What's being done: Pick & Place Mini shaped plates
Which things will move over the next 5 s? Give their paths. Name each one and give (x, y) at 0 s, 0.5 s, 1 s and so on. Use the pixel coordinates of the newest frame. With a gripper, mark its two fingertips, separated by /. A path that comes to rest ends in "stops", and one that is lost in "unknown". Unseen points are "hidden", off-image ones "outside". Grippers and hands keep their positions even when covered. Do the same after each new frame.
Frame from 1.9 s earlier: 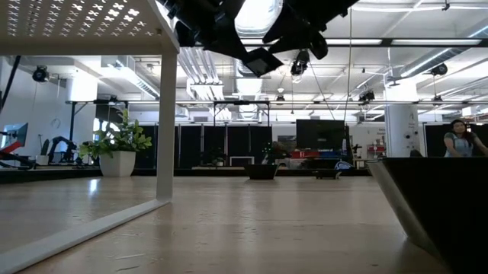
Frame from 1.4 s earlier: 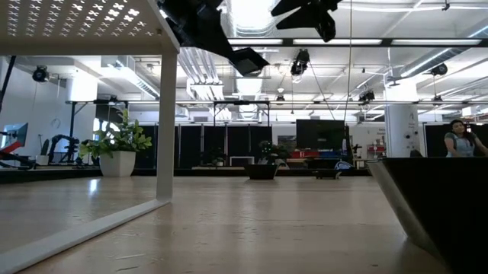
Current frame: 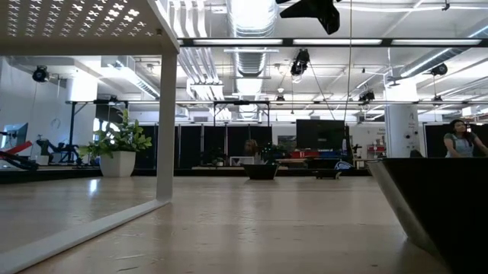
robot's right gripper: (278, 2)/(281, 14) (278, 2)/(281, 14) (278, 2)/(281, 14) (278, 2)/(281, 14) (278, 3)/(281, 14) (278, 3)/(281, 14) (278, 3)/(281, 14) (278, 8)/(281, 19) (272, 87)/(279, 93) (281, 140)/(290, 144) (265, 158)/(273, 162)

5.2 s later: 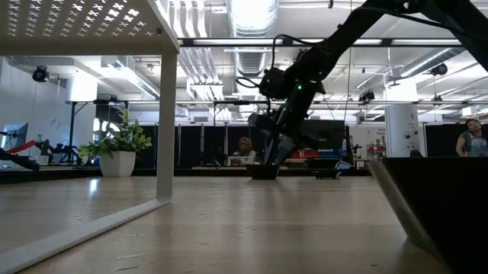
black square mini plate: (263, 171) (264, 171) (264, 171) (262, 164) (256, 129) (250, 85) (239, 58) (231, 43) (227, 35) stops
robot's left gripper: outside outside outside outside outside outside outside (195, 11)/(201, 8) (199, 21)/(206, 17) (199, 24)/(205, 20) (204, 20)/(204, 20)
robot's right gripper: (266, 160)/(274, 163) (278, 150)/(286, 153) (275, 164)/(284, 166) (276, 170)/(276, 170) (272, 134)/(272, 134) (262, 82)/(262, 82) (252, 58)/(252, 58) (242, 42)/(242, 42) (239, 36)/(239, 36) stops

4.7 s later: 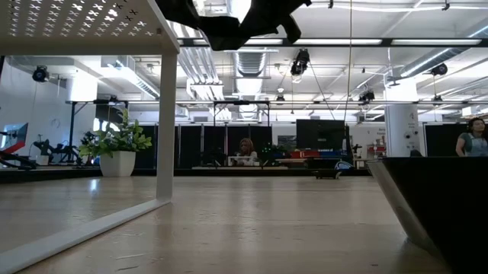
black square mini plate: (225, 33) (225, 33) (224, 30) (219, 25) (213, 20) hidden hidden hidden hidden hidden hidden
robot's left gripper: (202, 22)/(203, 21) (204, 20)/(204, 20) (204, 19)/(204, 19) (204, 19)/(204, 19) (190, 6)/(190, 6) outside outside outside outside outside outside
robot's right gripper: (239, 35)/(239, 35) (239, 35)/(239, 35) (236, 28)/(242, 33) (241, 3)/(249, 13) outside outside outside stops

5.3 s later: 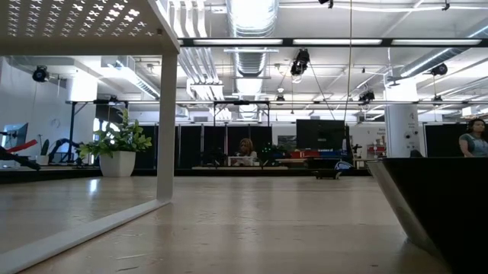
black teardrop-shaped mini plate: hidden hidden hidden hidden hidden hidden hidden (386, 159) (357, 122) (322, 75) (282, 50)
robot's right gripper: outside outside (312, 44)/(319, 49) (349, 91)/(359, 92) (366, 132)/(376, 132) (371, 158)/(382, 158) (377, 177)/(385, 175) (381, 165)/(381, 165) (364, 124)/(364, 124) (330, 75)/(330, 75) (294, 51)/(294, 51)

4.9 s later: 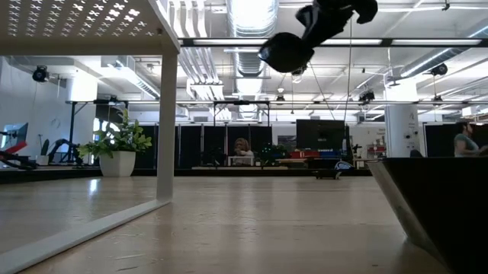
black teardrop-shaped mini plate: (286, 53) (264, 41) (255, 30) (256, 30) (256, 31) (254, 31) (251, 29) (240, 26) (193, 16) hidden hidden
robot's left gripper: outside outside (234, 15)/(234, 12) (241, 9)/(241, 7) (237, 14)/(236, 12) (244, 29)/(243, 29) (242, 24)/(242, 24) (239, 17)/(239, 17) outside outside outside
robot's right gripper: (299, 52)/(299, 52) (276, 45)/(276, 45) (276, 28)/(276, 28) (277, 29)/(277, 29) (277, 29)/(277, 29) (277, 29)/(277, 29) (275, 28)/(275, 28) (278, 16)/(270, 15) outside outside outside

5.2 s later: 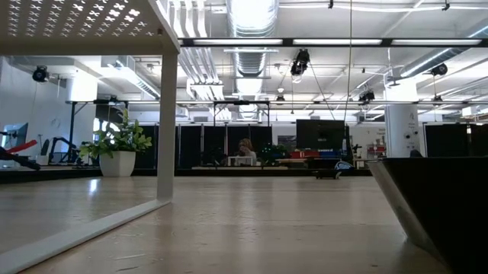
robot's right gripper: outside outside outside outside outside outside outside (308, 51)/(309, 54) (337, 110)/(340, 111) (345, 144)/(349, 145) (329, 162)/(332, 163)

